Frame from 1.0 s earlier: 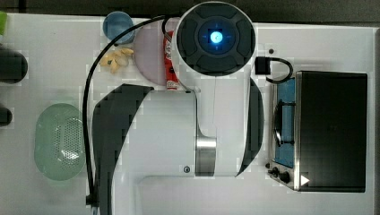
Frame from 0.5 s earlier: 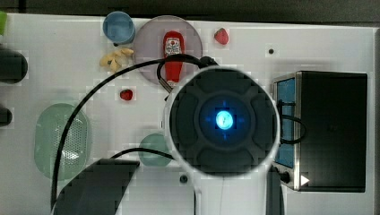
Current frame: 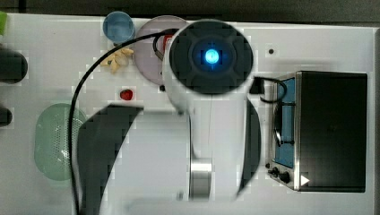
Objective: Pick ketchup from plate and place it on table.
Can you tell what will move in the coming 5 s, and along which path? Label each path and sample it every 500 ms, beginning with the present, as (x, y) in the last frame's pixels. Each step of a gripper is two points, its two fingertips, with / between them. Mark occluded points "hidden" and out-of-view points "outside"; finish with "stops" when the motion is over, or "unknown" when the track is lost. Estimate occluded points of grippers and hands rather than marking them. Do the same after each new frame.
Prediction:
red ketchup bottle: (173, 56) (173, 56) hidden hidden hidden hidden hidden hidden hidden (195, 13) (217, 51)
gripper: (209, 115)/(179, 87) (203, 103)/(176, 86) (193, 85)/(165, 77) (191, 76)/(164, 72) (193, 68)/(168, 65) (190, 63)/(166, 61) (181, 64)/(165, 63) (182, 62)/(166, 61) (189, 57)/(170, 54) (209, 54)/(185, 46) (230, 91)/(209, 80)

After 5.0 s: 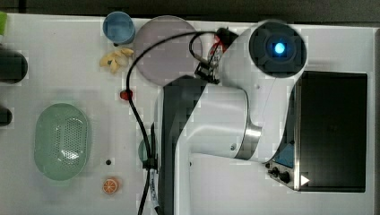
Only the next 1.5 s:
red ketchup bottle: (218, 55) hidden (206, 120) hidden
gripper: (230, 93)/(209, 83) (218, 120)/(200, 111) (209, 134)/(193, 125) (213, 138)/(190, 126)

